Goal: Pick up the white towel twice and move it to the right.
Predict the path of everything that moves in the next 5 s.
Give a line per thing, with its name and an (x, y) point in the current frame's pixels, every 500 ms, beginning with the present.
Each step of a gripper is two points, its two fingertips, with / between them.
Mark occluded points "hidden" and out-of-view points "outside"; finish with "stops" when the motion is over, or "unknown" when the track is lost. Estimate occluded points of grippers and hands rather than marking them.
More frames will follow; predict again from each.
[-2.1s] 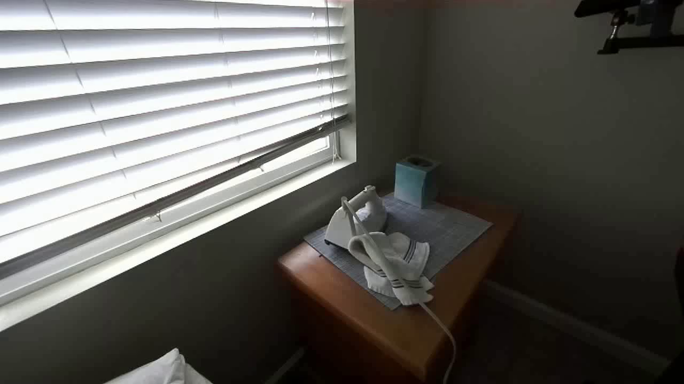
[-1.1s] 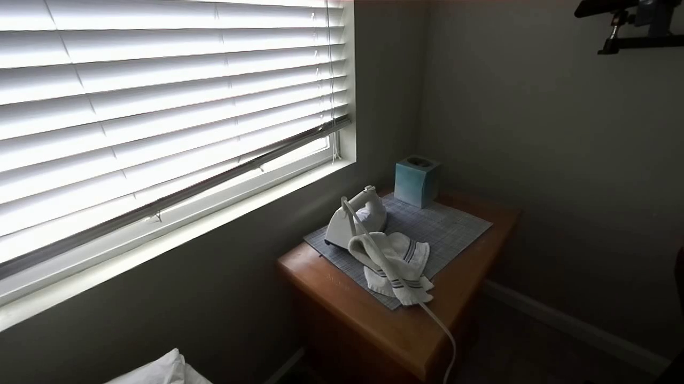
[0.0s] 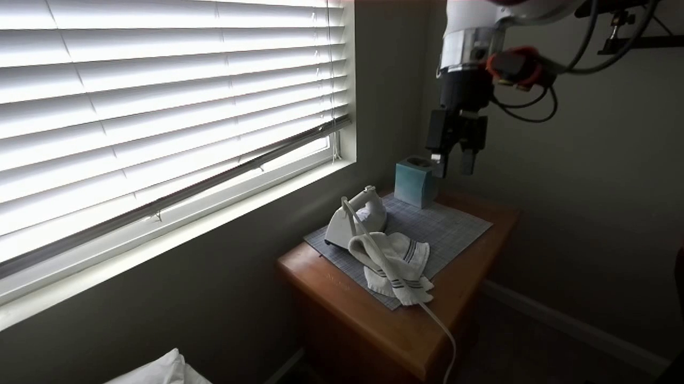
gripper: (466, 174)/(440, 177) (450, 184)/(425, 190) (448, 188)/(422, 192) (429, 223)/(404, 228) (417, 249)/(395, 251) (413, 261)/(393, 262) (410, 264)/(390, 263) (408, 265)/(389, 263) (401, 268)/(386, 264) (392, 264)/(387, 263) (396, 257)/(394, 257)

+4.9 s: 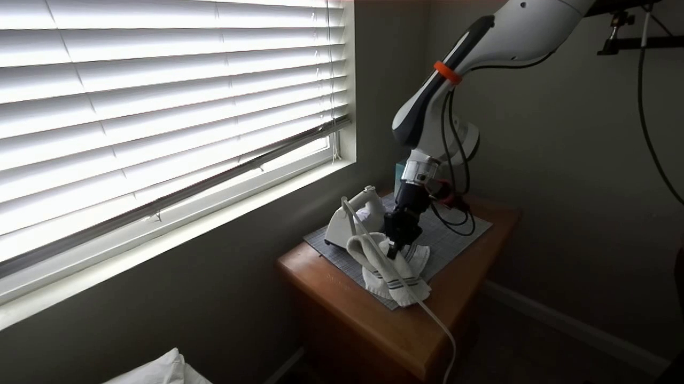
white towel with dark stripes: (392, 269) (403, 254) (412, 242) (419, 231) (425, 221) (429, 225) (432, 231) (433, 236) stops
gripper: (394, 260)/(393, 260) (407, 229)/(406, 229) (423, 186)/(421, 186) (429, 148)/(428, 148) (431, 150)/(430, 150) (442, 184)/(441, 185) (454, 204)/(453, 205) (453, 206)/(448, 208) (440, 192)/(422, 197) (444, 200)/(417, 204) (449, 210)/(415, 211)

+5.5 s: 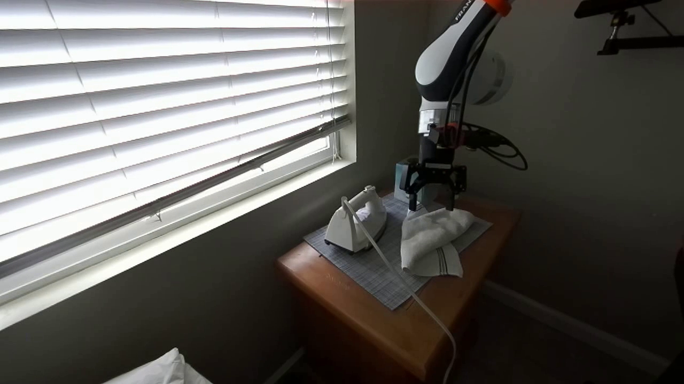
white towel with dark stripes: (432, 241) (432, 241) (432, 242) (432, 243) (433, 240) (440, 222) (453, 194) (488, 189) (487, 212) (469, 232) (457, 237)
gripper: (448, 210)/(415, 211) (449, 226)/(412, 222) (449, 246)/(412, 237) (432, 252)/(414, 247) (422, 245)/(421, 245) (440, 209)/(438, 209) (467, 164)/(465, 164) (500, 145)/(498, 146) (503, 169)/(501, 170) (472, 185)/(471, 187) (438, 199)/(437, 200)

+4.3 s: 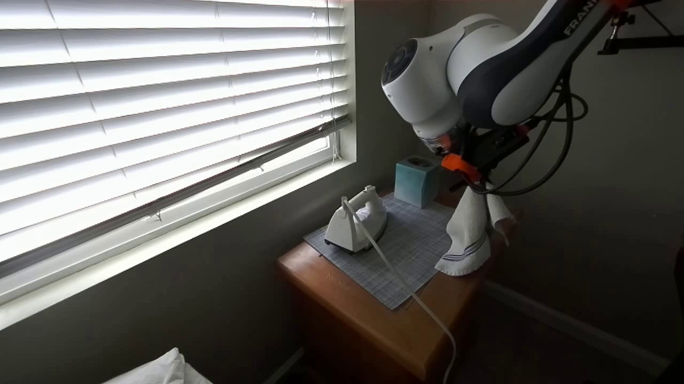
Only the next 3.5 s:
white towel with dark stripes: (473, 230) (461, 235) (451, 237) (446, 237) stops
gripper: (485, 182)/(483, 183) (447, 193)/(446, 194) (427, 209)/(426, 210) (426, 219)/(417, 226) (433, 194)/(410, 211) (441, 189)/(408, 205) (440, 190)/(407, 206) (436, 175)/(403, 189)

